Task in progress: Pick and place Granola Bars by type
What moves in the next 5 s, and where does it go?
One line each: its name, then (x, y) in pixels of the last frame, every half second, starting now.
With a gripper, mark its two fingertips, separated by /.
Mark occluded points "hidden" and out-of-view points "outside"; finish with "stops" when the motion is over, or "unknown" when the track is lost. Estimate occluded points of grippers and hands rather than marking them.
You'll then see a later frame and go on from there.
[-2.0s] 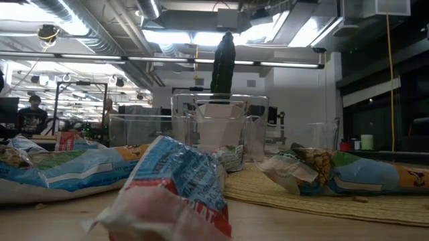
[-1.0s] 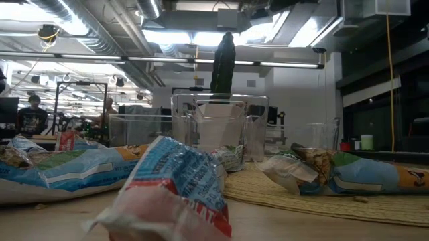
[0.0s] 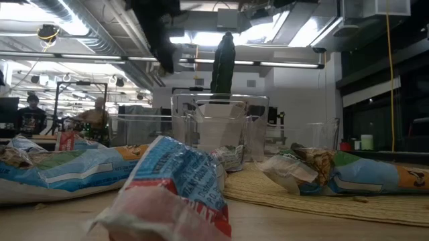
robot's left gripper: (171, 74)/(171, 74) (165, 109)/(165, 109) (151, 129)/(151, 129) (146, 133)/(146, 134) (141, 134)/(141, 134) (141, 132)/(139, 135) (142, 106)/(140, 109) (146, 56)/(143, 54) (138, 51)/(131, 47) (150, 49)/(146, 47) (150, 50)/(145, 49)
robot's right gripper: outside/(276, 6) outside (296, 14)/(290, 20) (291, 15)/(285, 21) (291, 15)/(285, 21) (291, 15)/(286, 21) (292, 16)/(286, 21) (301, 20)/(294, 26) (315, 13)/(303, 20) (330, 25)/(313, 33) (294, 3)/(279, 12)

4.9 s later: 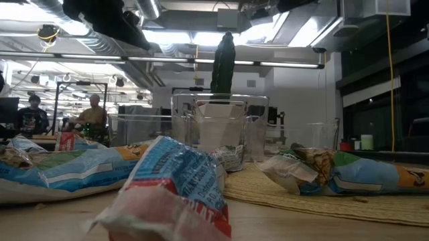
blue and orange granola bar: (349, 173) (349, 173) (349, 173) (349, 173) (351, 173) (349, 173) (348, 172) (354, 173) (347, 141) (327, 87) (298, 44)
robot's right gripper: outside/(280, 9) outside/(283, 11) outside/(341, 28) outside/(353, 130) (413, 175)/(348, 162) outside/(359, 180) (415, 196)/(357, 180) (390, 188)/(372, 183) (384, 113)/(374, 113) (359, 75)/(354, 75) (311, 46)/(309, 46)

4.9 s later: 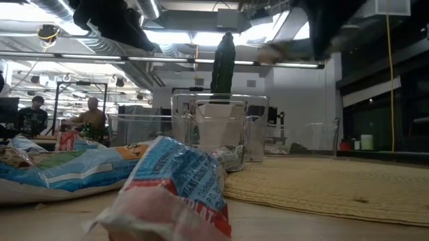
blue and orange granola bar: (304, 50) (275, 23) (264, 35) (280, 20) (278, 12) (267, 7) (238, 24) (223, 17) (219, 13) stops
robot's left gripper: (153, 50)/(149, 50) (165, 31)/(163, 31) (172, 29)/(170, 28) (170, 36)/(168, 35) (170, 36)/(167, 35) (170, 36)/(168, 35) (174, 26)/(169, 24) (180, 18)/(172, 14) (195, 8)/(188, 5) outside (206, 6)/(206, 6)
robot's right gripper: (317, 55)/(315, 55) (292, 34)/(291, 34) (282, 44)/(281, 44) (298, 28)/(298, 29) (300, 21)/(300, 22) (280, 12)/(280, 13) (252, 36)/(252, 37) (237, 32)/(237, 32) (230, 25)/(230, 26) stops

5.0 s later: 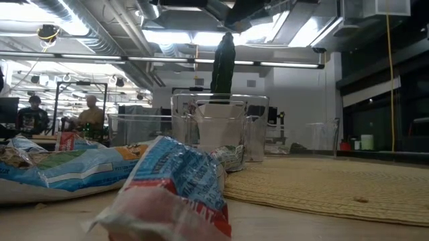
blue and orange granola bar: (217, 11) (217, 11) (203, 10) (179, 4) (167, 14) (163, 41) (160, 68) (160, 75) (161, 81) (162, 99) (162, 112)
robot's left gripper: (206, 6)/(206, 6) (206, 6)/(206, 6) (193, 9)/(193, 9) outside (157, 4)/(157, 4) (165, 44)/(165, 44) (160, 68)/(160, 68) (157, 70)/(158, 70) (162, 79)/(162, 80) (164, 104)/(164, 104) (162, 105)/(162, 106)
robot's right gripper: (228, 23)/(228, 24) (236, 15)/(235, 18) outside/(276, 3) outside outside (314, 3)/(310, 8) (305, 7)/(301, 11) outside/(298, 1) stops

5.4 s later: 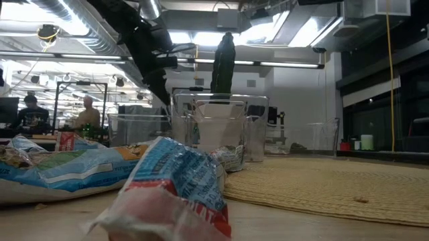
robot's left gripper: (167, 104)/(167, 104) (166, 104)/(166, 105) (166, 104)/(166, 105) (163, 96)/(163, 97) (152, 62)/(151, 59) (117, 47)/(112, 42) (123, 30)/(119, 28) (137, 25)/(137, 25) (140, 38)/(140, 40) stops
robot's right gripper: outside/(298, 3) outside/(298, 3) outside/(298, 3) outside/(298, 3) outside (304, 17)/(290, 22) (261, 27)/(242, 31) (283, 104)/(246, 96) (258, 133)/(224, 122) (230, 130)/(200, 116) (236, 163)/(202, 148)

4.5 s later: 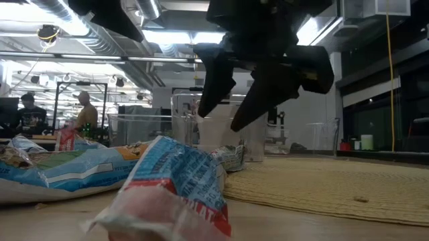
blue and red granola bar: (226, 159) (225, 159) (224, 159) (208, 151) (217, 151) (244, 157) (264, 95) (277, 35) (291, 23) (304, 29) (311, 32)
blue and red granola bar: (169, 195) (169, 195) (170, 196) (186, 196) (186, 196) (180, 197) stops
robot's right gripper: (230, 130)/(200, 116) (236, 163)/(202, 148) (237, 182)/(202, 166) (212, 161)/(199, 155) (226, 159)/(216, 156) (258, 169)/(247, 166) (265, 103)/(256, 104) (276, 42)/(273, 46) (285, 28)/(283, 31) (299, 34)/(298, 36) (308, 39)/(308, 41)

